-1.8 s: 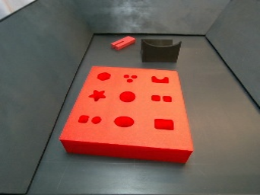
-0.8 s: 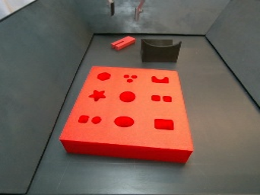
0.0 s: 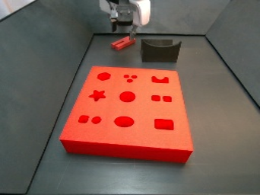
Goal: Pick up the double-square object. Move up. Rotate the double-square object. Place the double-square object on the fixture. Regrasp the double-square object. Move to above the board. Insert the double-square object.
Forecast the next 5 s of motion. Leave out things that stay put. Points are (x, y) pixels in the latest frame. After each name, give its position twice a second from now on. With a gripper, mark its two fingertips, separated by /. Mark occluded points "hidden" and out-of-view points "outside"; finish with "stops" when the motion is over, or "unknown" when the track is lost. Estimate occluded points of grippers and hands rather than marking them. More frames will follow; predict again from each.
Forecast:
red double-square peg: (123, 43) (123, 43) (123, 43) (123, 42) (122, 42) (121, 34) (120, 27) (120, 24) stops
gripper: (132, 39)/(116, 32) (131, 49)/(117, 41) (126, 48)/(117, 43) (125, 47)/(118, 43) (124, 46)/(118, 43) (124, 38)/(118, 35) (122, 32)/(115, 29) (120, 26)/(114, 23) (119, 27)/(116, 23) (117, 27)/(117, 23) (115, 27)/(119, 23)

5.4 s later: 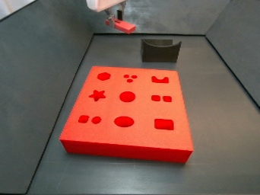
red double-square peg: (121, 26) (120, 26) (119, 27) (116, 27) (116, 34) (116, 43) (116, 49) stops
gripper: (114, 27)/(120, 23) (113, 26)/(122, 24) (112, 26)/(122, 24) (112, 25)/(123, 25) (112, 31)/(122, 31) (112, 41)/(122, 41) (109, 48)/(127, 48) (107, 41)/(129, 40) (106, 27)/(129, 26) (105, 26)/(128, 23) (107, 29)/(126, 23)

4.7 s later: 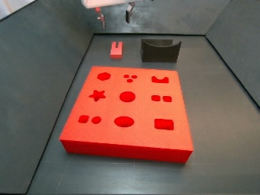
gripper: (106, 27)/(127, 23) (108, 29)/(125, 22) (111, 30)/(122, 21) (115, 31)/(118, 21) (119, 31)/(114, 21) (123, 30)/(111, 22) (126, 29)/(108, 23) (128, 27)/(106, 24) (128, 26)/(105, 25) (127, 37)/(105, 36) (127, 46)/(106, 45)

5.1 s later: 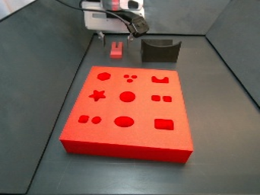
red double-square peg: (117, 50) (116, 49) (116, 38) (115, 25) (114, 10) (117, 1) (129, 2) (139, 2) (146, 1) (151, 1) (156, 1)
gripper: (127, 48)/(106, 47) (123, 48)/(113, 48) (122, 38)/(112, 37) (123, 25)/(112, 25) (122, 8)/(111, 8) (125, 0)/(113, 1) (135, 2)/(122, 2) (145, 2)/(132, 3) (153, 3)/(141, 4) (158, 2)/(146, 2) (164, 2)/(152, 2)

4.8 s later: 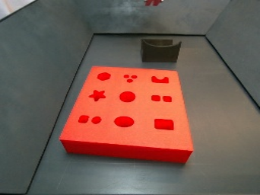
red double-square peg: (154, 1) (160, 1) (161, 13) (160, 31) (160, 46) (160, 47) stops
gripper: (161, 2)/(149, 2) (168, 2)/(156, 2) (166, 19)/(155, 19) (165, 36)/(154, 36) (165, 48)/(155, 48) (174, 40)/(150, 40) (177, 23)/(152, 23) (183, 7)/(155, 5) (187, 2)/outside (185, 2)/outside outside

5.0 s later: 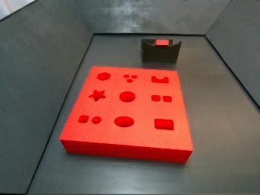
red double-square peg: (160, 48) (160, 48) (160, 48) (160, 48) (160, 48) (160, 48) (162, 42) (167, 23) (171, 5) hidden hidden
gripper: outside outside outside (177, 7)/(150, 5) (173, 27)/(148, 26) (171, 42)/(148, 42) (166, 42)/(156, 42) (173, 24)/(161, 23) (181, 1)/outside outside outside

